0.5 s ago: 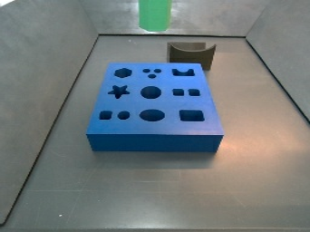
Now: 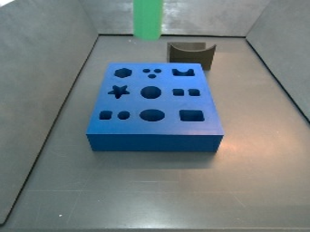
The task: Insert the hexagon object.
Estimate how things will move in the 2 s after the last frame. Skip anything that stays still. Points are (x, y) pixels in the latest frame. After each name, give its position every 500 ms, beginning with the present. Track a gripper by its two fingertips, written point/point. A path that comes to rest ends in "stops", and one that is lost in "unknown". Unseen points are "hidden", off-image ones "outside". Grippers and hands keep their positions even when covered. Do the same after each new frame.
green hexagonal peg: (148, 9) (129, 34) (121, 47) (121, 50) (122, 52)
gripper: outside (136, 25)/(115, 26) (128, 36)/(110, 38) (128, 39)/(111, 41) (128, 42)/(111, 45)

